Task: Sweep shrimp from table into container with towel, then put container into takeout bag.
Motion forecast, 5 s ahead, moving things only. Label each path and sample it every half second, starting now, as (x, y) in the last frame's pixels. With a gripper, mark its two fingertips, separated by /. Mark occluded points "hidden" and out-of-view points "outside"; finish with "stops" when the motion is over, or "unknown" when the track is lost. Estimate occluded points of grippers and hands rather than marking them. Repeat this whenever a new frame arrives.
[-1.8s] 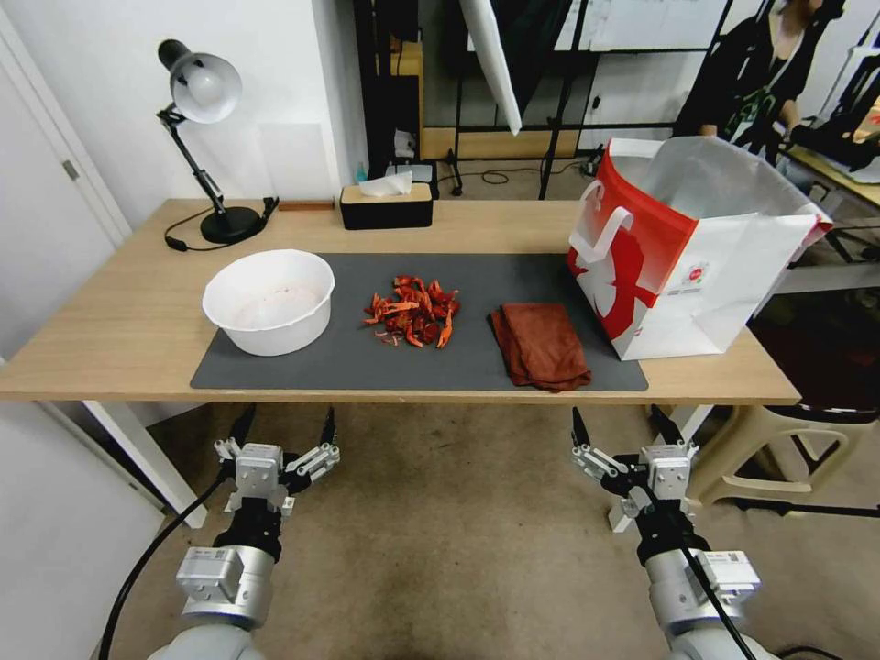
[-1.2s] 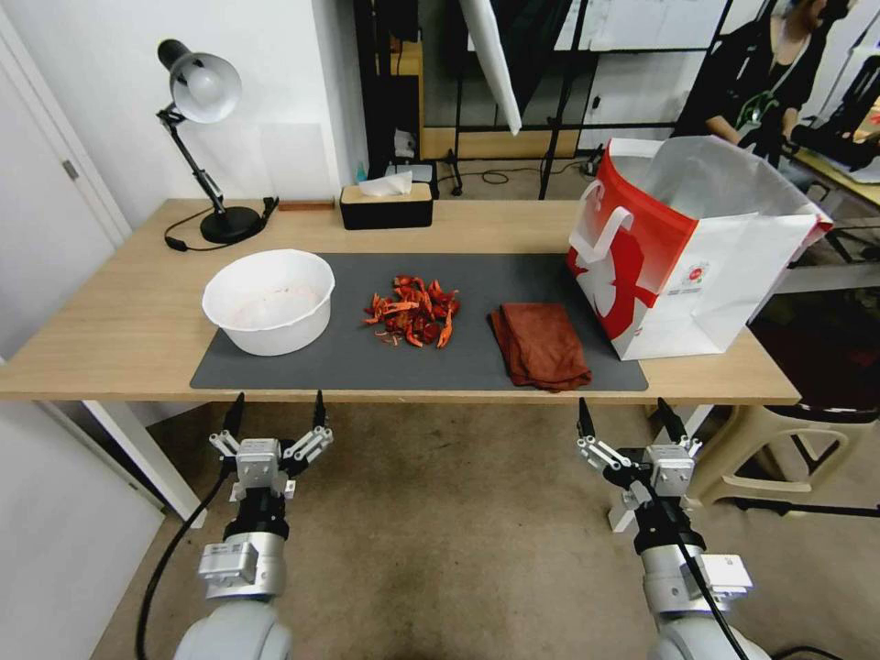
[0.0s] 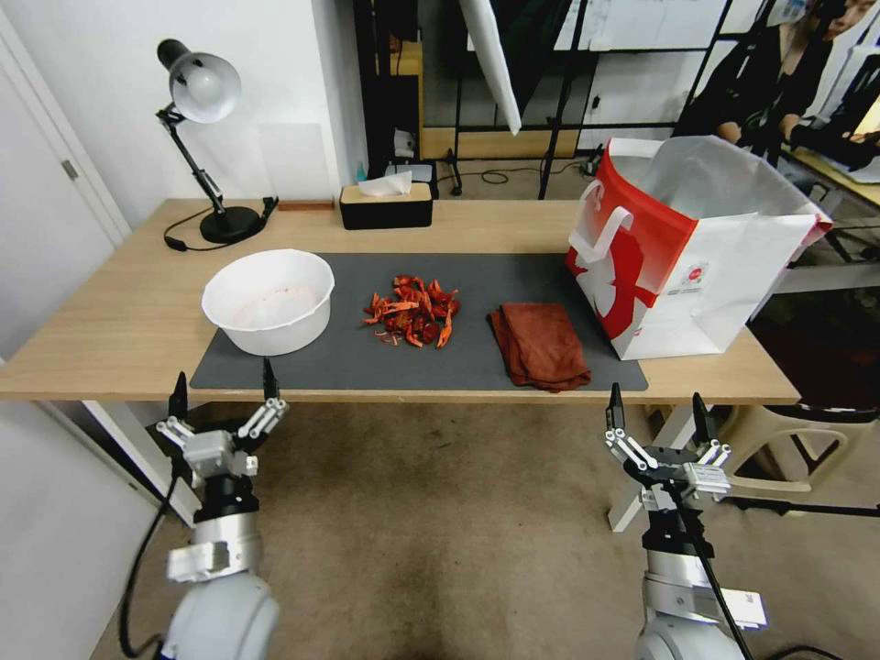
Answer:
robot's left gripper: (186, 377)/(266, 364) (179, 306)/(259, 315) (221, 277)/(286, 309) (224, 274)/(276, 318) (242, 287)/(276, 343) (263, 301)/(284, 360) (261, 294)/(264, 354) (278, 296)/(262, 351) (279, 305)/(253, 351) (265, 324)/(249, 347) (252, 351)/(251, 352)
robot's right gripper: (697, 396)/(618, 387) (693, 395)/(615, 388) (687, 397)/(610, 389) (684, 400)/(606, 391) stops

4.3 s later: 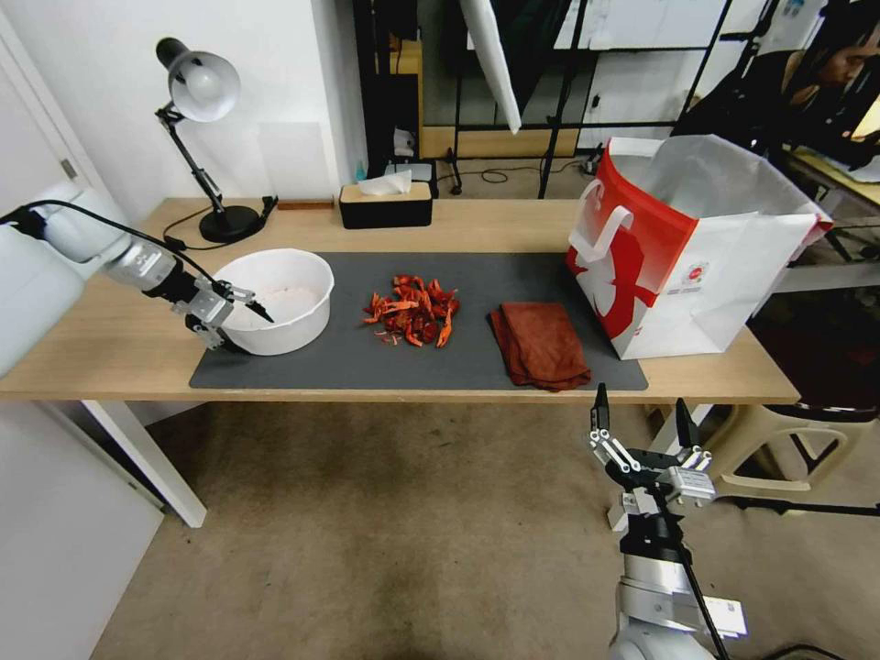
white plastic container: (270, 302) (269, 302) (269, 297) (306, 289) (343, 341) (356, 423) (363, 469) (376, 495) (391, 501) (404, 485) (407, 476)
robot's left gripper: (274, 316)/(252, 349) (256, 344)/(251, 351) (247, 350)/(247, 350) (272, 337)/(271, 337) (306, 385)/(305, 385) (288, 489)/(288, 489) (303, 511)/(303, 511) (315, 530)/(315, 531) (338, 537)/(338, 537) (352, 518)/(352, 518) (356, 509)/(356, 510)
robot's right gripper: (680, 401)/(604, 388) (678, 401)/(603, 387) (677, 402)/(602, 387) (677, 397)/(602, 382) (683, 396)/(608, 382) (678, 390)/(605, 377) (683, 381)/(609, 368) (684, 382)/(610, 368) (682, 383)/(609, 368) (685, 381)/(611, 366) (676, 376)/(605, 362)

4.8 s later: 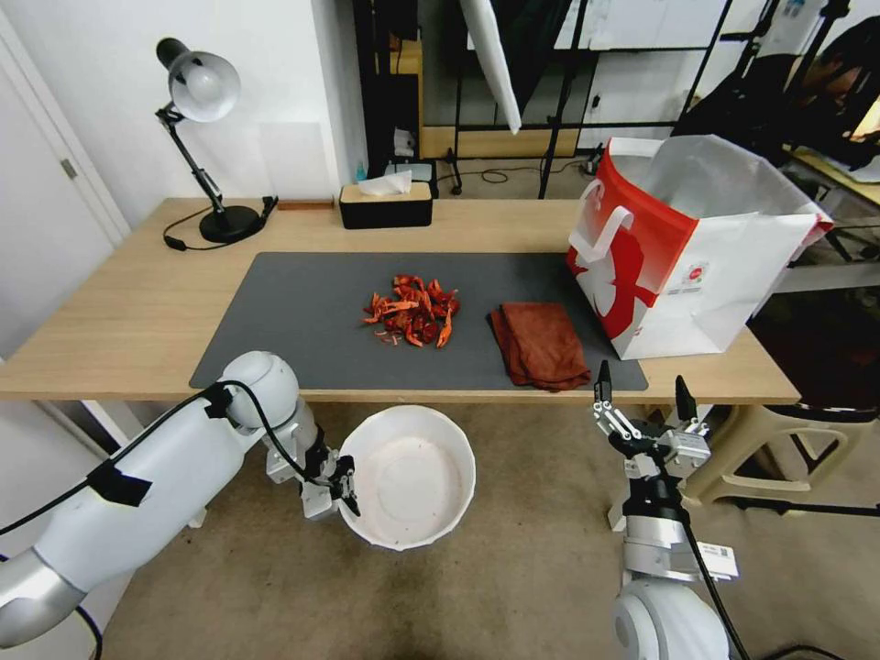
white plastic container: (406, 477) (410, 473) (415, 470) (419, 466) (414, 465) (410, 465) (410, 466) (410, 466) stops
rust-red towel: (540, 345) (540, 345) (540, 345) (540, 345) (540, 345) (540, 345) (540, 345) (538, 345) (534, 342) (539, 328) (544, 276)
robot's left gripper: (355, 512)/(355, 512) (360, 501)/(359, 501) (367, 498)/(367, 498) (369, 497)/(369, 497) (363, 499)/(363, 499) (359, 499)/(359, 500) (359, 500)/(359, 500) (360, 500)/(360, 500) (364, 498)/(364, 498) stops
robot's right gripper: (680, 379)/(608, 364) (664, 369)/(595, 355) (649, 356)/(583, 343) (633, 321)/(571, 312) (595, 314)/(538, 306) (579, 332)/(524, 325) (573, 339)/(519, 333) (563, 340)/(519, 335) (548, 339)/(535, 338) (548, 327)/(544, 326) (557, 269)/(552, 269)

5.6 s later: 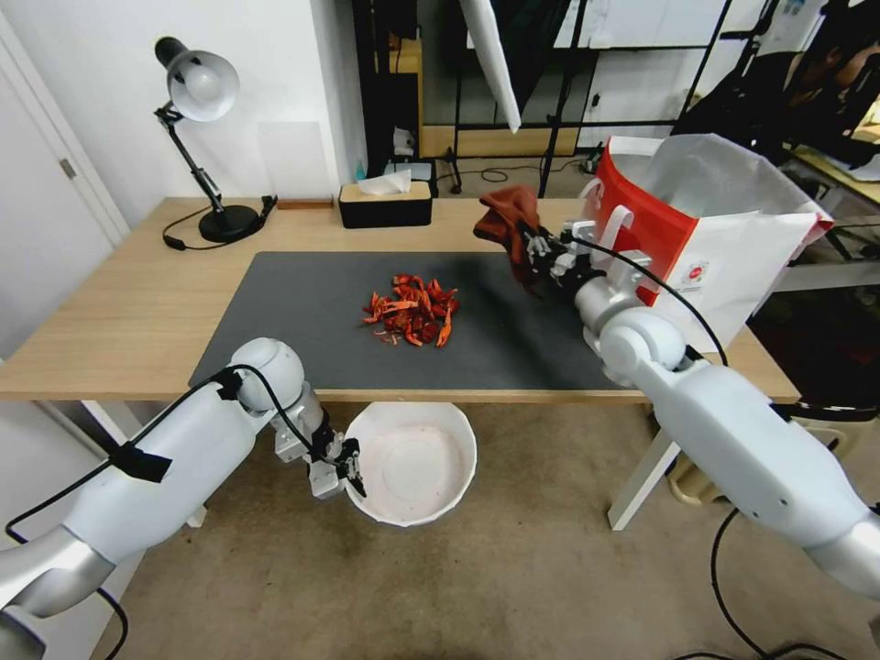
white plastic container: (408, 457) (403, 456) (398, 455) (393, 454) (390, 454) (395, 456) (402, 453) (408, 449) (414, 447) (419, 443) (419, 439)
rust-red towel: (517, 234) (499, 241) (480, 247) (462, 254) (451, 272) (445, 277) (439, 283) (432, 291) (431, 299) (432, 307) (429, 318)
pile of red shrimp: (413, 312) (413, 312) (413, 312) (413, 312) (413, 312) (413, 313) (409, 318) (405, 325) (403, 331) (401, 336) (398, 344)
robot's left gripper: (361, 493)/(361, 493) (356, 493)/(356, 494) (347, 493)/(347, 494) (347, 492)/(347, 492) (344, 493)/(344, 493) (346, 493)/(345, 493) (356, 491)/(355, 491) (361, 485)/(360, 486) (366, 480)/(366, 481) (372, 480)/(372, 480) (372, 475)/(371, 476)
robot's right gripper: (526, 222)/(523, 223) (493, 207)/(490, 208) (476, 226)/(473, 227) (469, 248)/(466, 249) (462, 268)/(459, 269) (457, 275)/(454, 276) (453, 280)/(451, 281) (441, 290)/(438, 291) (445, 301)/(442, 302) (444, 312)/(441, 313) (441, 324)/(438, 325)

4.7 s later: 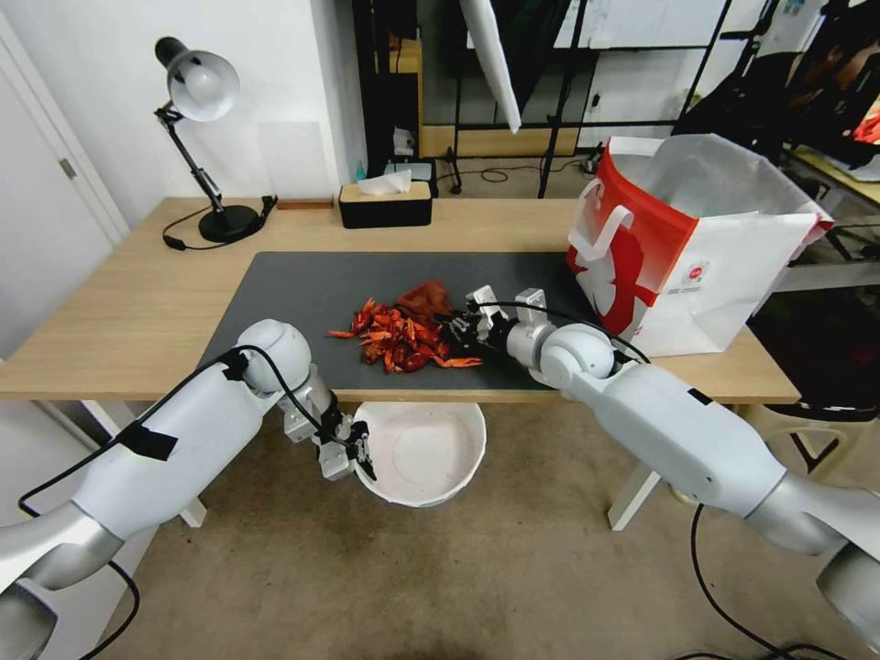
white plastic container: (418, 440) (419, 439) (422, 437) (422, 437) (417, 436) (413, 438) (411, 440) (409, 442) (389, 439) (376, 440) (368, 439)
rust-red towel: (430, 311) (428, 323) (425, 335) (428, 345) (426, 354) (427, 364) (423, 362) (423, 328) (423, 265) (401, 248) (390, 263)
pile of red shrimp: (400, 338) (396, 348) (393, 357) (390, 367) (383, 378) (380, 396) (380, 404) (380, 405) (370, 402) (365, 401) (362, 402)
robot's left gripper: (372, 476)/(371, 476) (372, 475)/(372, 475) (374, 473)/(374, 473) (376, 474)/(376, 474) (371, 473)/(370, 474) (365, 474)/(365, 474) (366, 478)/(366, 478) (364, 481)/(363, 481) (345, 479)/(345, 479) (335, 480)/(335, 480) (319, 480)/(319, 480)
robot's right gripper: (443, 315)/(440, 316) (440, 331)/(437, 332) (439, 341)/(436, 343) (443, 350)/(441, 352) (438, 354)/(435, 356) (440, 365)/(437, 367) (437, 362)/(434, 364) (440, 327)/(437, 329) (444, 256)/(441, 257) (420, 232)/(417, 233) (399, 248)/(397, 249)

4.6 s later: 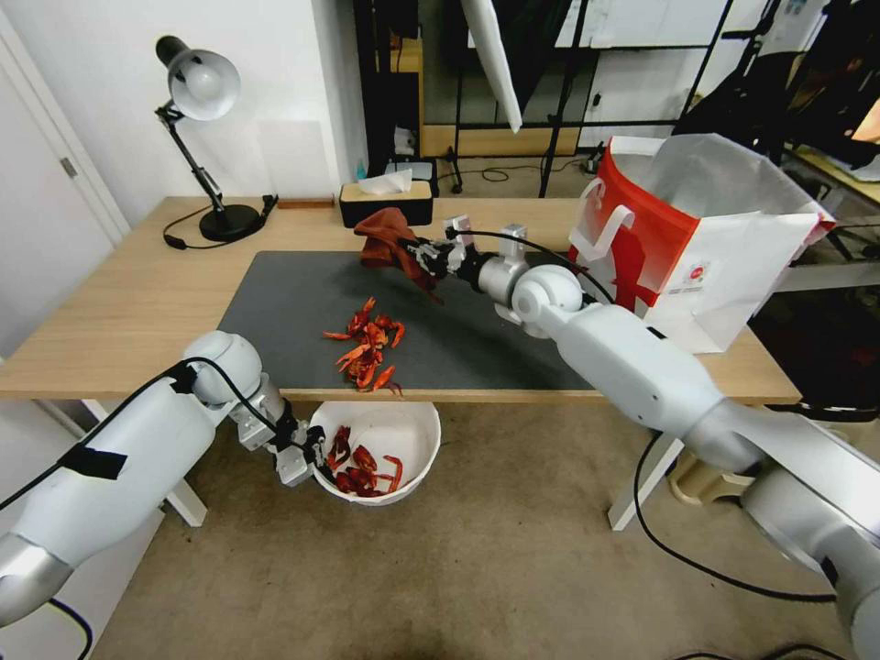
white plastic container: (374, 440) (366, 439) (358, 438) (356, 434) (357, 433) (357, 433) (352, 430) (351, 429) (352, 429) (355, 432) (358, 435)
rust-red towel: (396, 247) (389, 266) (382, 285) (377, 300) (370, 313) (363, 327) (355, 337) (348, 363) (346, 393) (333, 369) (361, 288)
pile of red shrimp: (364, 401) (361, 402) (358, 403) (357, 406) (355, 408) (353, 414) (351, 425) (353, 437) (354, 446) (358, 450) (361, 452)
robot's left gripper: (333, 480)/(333, 481) (315, 479)/(314, 479) (314, 480)/(314, 480) (316, 477)/(316, 477) (317, 477)/(317, 477) (318, 477)/(318, 477) (312, 473)/(312, 473) (311, 471)/(311, 471) (312, 472)/(312, 472) (316, 475)/(316, 475) (319, 479)/(318, 479)
robot's right gripper: (414, 234)/(411, 235) (395, 253)/(392, 255) (393, 285)/(391, 286) (393, 297)/(390, 299) (387, 309)/(384, 311) (382, 321)/(380, 323) (372, 334)/(370, 336) (362, 355)/(359, 358) (359, 386)/(357, 389) (346, 371)/(343, 374) (371, 284)/(368, 286)

